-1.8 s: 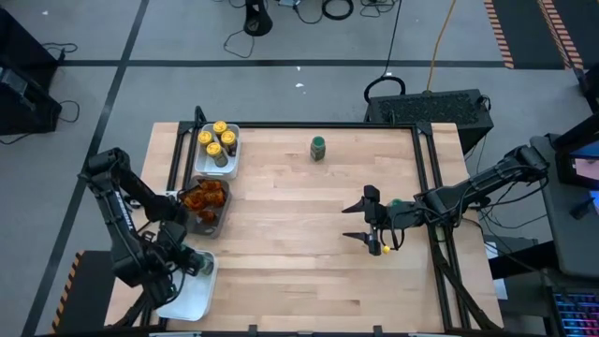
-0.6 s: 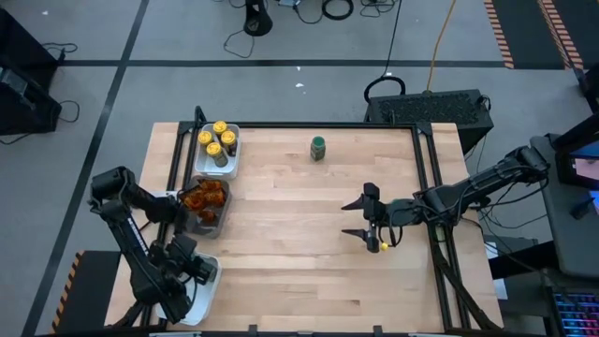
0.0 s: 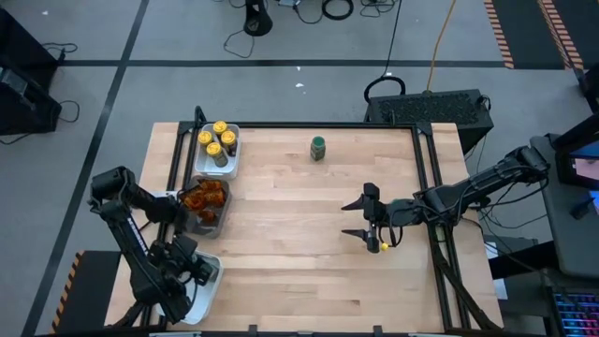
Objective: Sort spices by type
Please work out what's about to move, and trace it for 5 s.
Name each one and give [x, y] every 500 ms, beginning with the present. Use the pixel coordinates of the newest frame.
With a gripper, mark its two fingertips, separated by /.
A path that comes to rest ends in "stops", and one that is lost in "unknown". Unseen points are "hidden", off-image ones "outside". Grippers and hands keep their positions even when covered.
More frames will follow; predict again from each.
green-capped spice jar: [393, 209] [393, 209] [393, 209] hidden hidden hidden hidden hidden hidden [351, 242] [322, 260]
robot's left gripper: [182, 247]/[200, 256] [182, 248]/[200, 259] [210, 240]/[226, 253] [275, 222]/[286, 240] [313, 217]/[320, 238] [316, 222]/[322, 243] [315, 223]/[321, 243] [315, 223]/[321, 243] [315, 223]/[321, 243] [315, 223]/[321, 243] [308, 229]/[314, 249]
robot's right gripper: [342, 230]/[342, 210] [342, 230]/[342, 210] [344, 230]/[344, 210] [356, 203]/[363, 187] [389, 199]/[401, 186] [392, 204]/[403, 191] [393, 215]/[404, 202] [395, 222]/[406, 209] [390, 224]/[396, 214] [356, 246]/[358, 236] [326, 263]/[324, 250]

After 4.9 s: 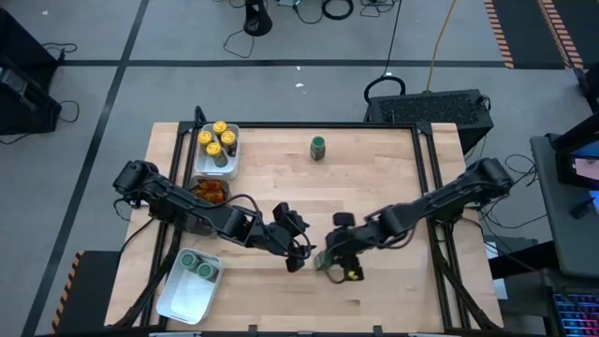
green-capped spice jar: [326, 258] [307, 266] [307, 267] [307, 267] [308, 267] [308, 267] [308, 267] [308, 267] [308, 267] [302, 267] [271, 273]
robot's left gripper: [310, 226]/[316, 246] [296, 241]/[302, 262] [294, 241]/[301, 262] [294, 241]/[301, 262] [296, 244]/[302, 265] [313, 256]/[314, 278] [314, 254]/[316, 275] [313, 255]/[315, 276] [313, 256]/[315, 272] [310, 258]/[312, 273] [277, 258]/[280, 273]
robot's right gripper: [331, 260]/[330, 248] [313, 269]/[310, 257] [314, 270]/[310, 255] [318, 269]/[312, 250] [341, 250]/[338, 229] [359, 255]/[359, 236] stops

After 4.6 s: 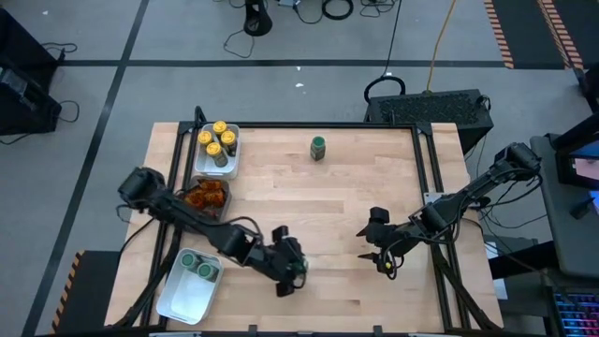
green-capped spice jar: [300, 267] [264, 275] [236, 285] [210, 292] [192, 291] [191, 289] [192, 289] [194, 288] [196, 287] stops
robot's left gripper: [306, 257]/[307, 272] [269, 260]/[272, 276] [243, 273]/[246, 288] [213, 285]/[217, 299] [192, 279]/[198, 291] [189, 278]/[198, 288] [191, 278]/[201, 288] [200, 278]/[207, 291] stops

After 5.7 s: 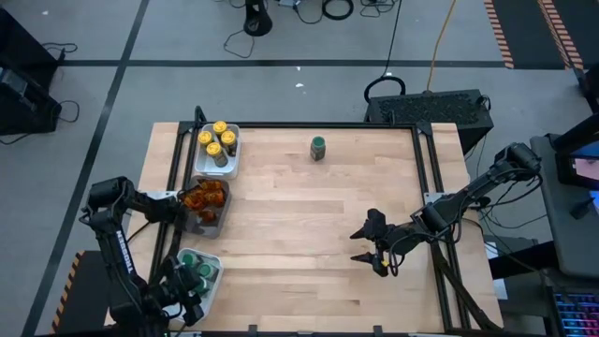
green-capped spice jar: [198, 286] [198, 290] [197, 295] stops
robot's left gripper: [202, 276]/[208, 289] [200, 273]/[208, 288] [199, 272]/[209, 291] [185, 282]/[193, 302] [185, 281]/[188, 303] [191, 285]/[193, 307] [183, 287]/[182, 308] [182, 287]/[180, 308] [182, 286]/[179, 307] [181, 289]/[178, 305] [178, 290]/[176, 301]

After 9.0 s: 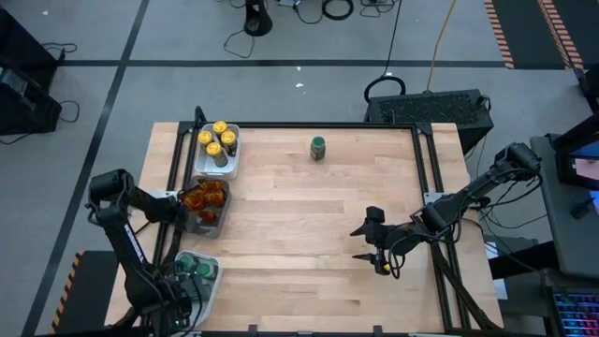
green-capped spice jar: [197, 294] [197, 295] [197, 297] [197, 299] [197, 299] [196, 300] [195, 301] [195, 301] [195, 301] [197, 296] [219, 288]
robot's left gripper: [185, 292]/[187, 304] [180, 286]/[182, 298] [179, 290]/[180, 297] [180, 292]/[182, 302] [183, 290]/[189, 311] [187, 291]/[191, 314] [185, 292]/[188, 315] [184, 290]/[187, 308] [186, 293]/[187, 307] [183, 286]/[183, 301] [199, 283]/[201, 299]

